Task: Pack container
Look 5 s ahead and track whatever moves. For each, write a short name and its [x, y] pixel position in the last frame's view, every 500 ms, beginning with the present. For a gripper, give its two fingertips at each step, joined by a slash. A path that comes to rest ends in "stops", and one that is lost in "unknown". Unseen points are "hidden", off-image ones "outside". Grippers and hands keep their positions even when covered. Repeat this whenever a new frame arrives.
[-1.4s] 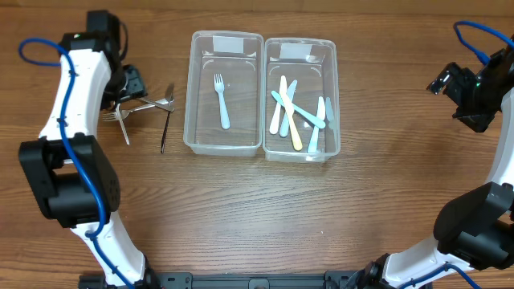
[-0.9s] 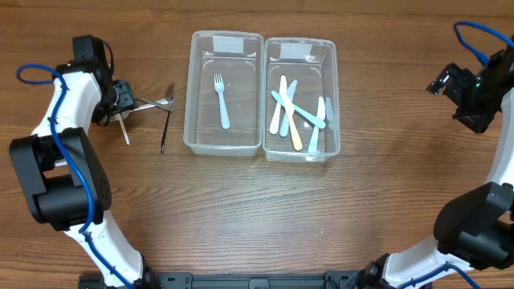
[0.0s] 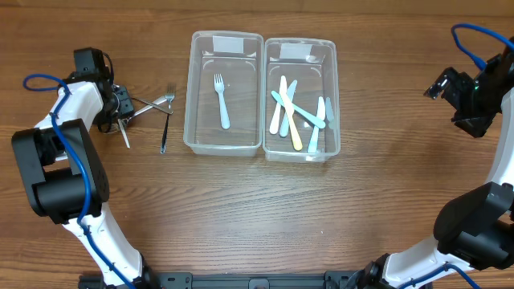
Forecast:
white plastic fork: [121, 122] [148, 98] [175, 74] [201, 78] [221, 92] stops
robot's left gripper: [111, 116]/[127, 110] [127, 118]/[127, 118] [130, 54]/[130, 54] [217, 60]/[220, 60] [170, 56]/[211, 65] [130, 82]/[157, 66] [151, 110]/[168, 94] [140, 106]/[154, 92] [139, 100]/[154, 86] [139, 106]/[155, 91] [146, 99]/[146, 99]

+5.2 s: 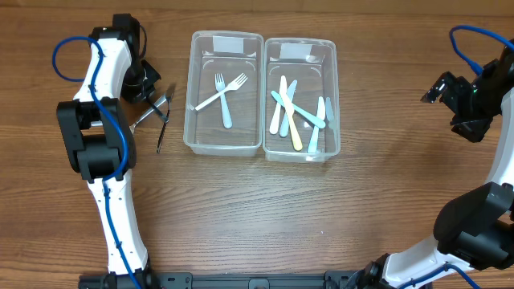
white plastic fork: [221, 92] [227, 94] [232, 96] [238, 98] [241, 104] stops
silver metal fork: [146, 99] [173, 96] [199, 94] [220, 93] [218, 94] stops
silver metal fork: [145, 118] hidden hidden hidden [145, 118] [145, 118] [145, 116] [145, 112] [143, 96] [153, 75] [232, 87]
robot's left gripper: [146, 99]/[146, 99] [145, 20]/[145, 20] [224, 58]/[224, 58] [199, 67]/[234, 68] [120, 70]/[160, 72] [130, 111]/[148, 119] [135, 111]/[146, 116] [139, 117]/[146, 120] [135, 124]/[136, 124] [156, 51]/[156, 51] [233, 72]/[234, 72]

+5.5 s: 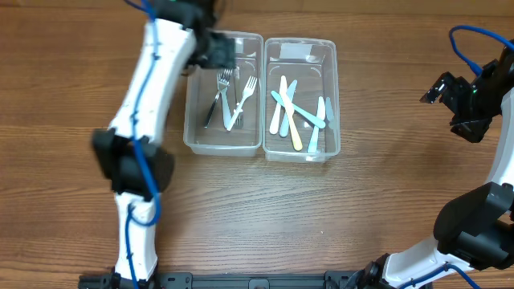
dark metal fork: hidden hidden [165, 119] [163, 119] [161, 109] [159, 87] [181, 82] stops
robot's left gripper: [190, 66]/[228, 64] [121, 77]/[158, 73] [147, 105]/[174, 102] [161, 114]/[171, 113] [160, 119]/[160, 118] [158, 79]/[158, 79] [193, 62]/[193, 62] [136, 69]/[164, 70] [162, 84]/[181, 89] [172, 75]/[185, 81] [184, 80]/[184, 80]
robot's right gripper: [422, 100]/[452, 128] [422, 100]/[452, 127] [422, 100]/[452, 128] [422, 101]/[451, 129] [422, 101]/[451, 129] [422, 101]/[451, 129] [422, 101]/[451, 129] [422, 101]/[451, 129] [418, 108]/[448, 137] stops

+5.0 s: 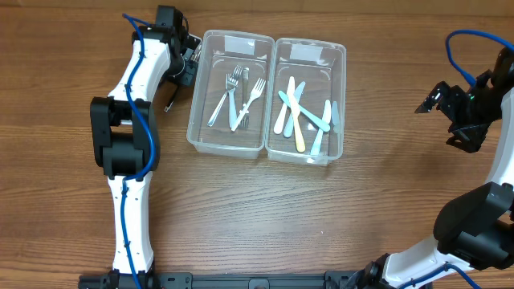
white plastic fork: [248, 104] [248, 104] [247, 105] [235, 107] [231, 111] [230, 111] [224, 110] stops
silver metal fork: [245, 99] [245, 99] [245, 99] [244, 98] [244, 98] [243, 98] [236, 97] stops
dark metal fork: [181, 81] [172, 73] [187, 58] [245, 92] [248, 108] [247, 108] [239, 108] stops
clear plastic container: [231, 94] [231, 94] [231, 94] [231, 94] [231, 94] [230, 94] [222, 94] stops
clear container of plastic knives: [307, 102] [307, 102] [307, 102] [307, 102] [307, 102] [306, 102] [298, 101] stops
robot's left gripper: [184, 80]/[184, 80] [174, 91]/[174, 91] [197, 43]/[197, 43] [232, 65]/[245, 68] [194, 52]/[209, 53] [125, 54]/[143, 49] [129, 50]/[140, 47] outside outside/[49, 23] outside/[65, 21] outside/[67, 19]
robot's right gripper: [417, 112]/[447, 140] [417, 112]/[447, 141] [417, 111]/[447, 140] [422, 95]/[451, 123] [380, 59]/[407, 78] [354, 74]/[360, 79] [344, 78]/[346, 79] outside/[443, 1] outside outside outside

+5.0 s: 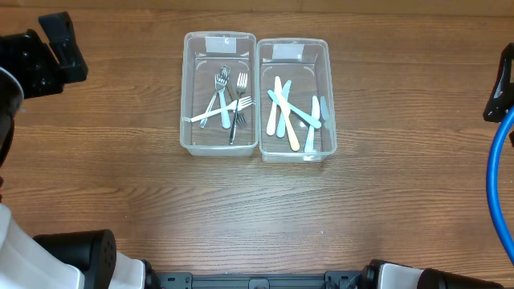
robot's left gripper: outside/[67, 19] outside/[67, 19] outside/[67, 19] outside/[67, 19] outside/[66, 19] outside/[66, 19] outside/[66, 19] outside/[66, 19] outside/[63, 21] outside/[46, 22] [54, 123]/[108, 109]
robot's right gripper: outside [511, 50]/outside outside [440, 99]/[500, 108] [367, 157]/[409, 157] [351, 173]/[390, 171] stops

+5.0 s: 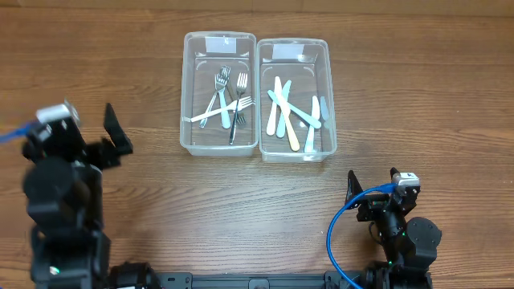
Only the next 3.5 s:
robot's left gripper: [54, 123]/[108, 109] [88, 171]/[130, 155] [108, 175]/[148, 164] [110, 172]/[153, 166] stops

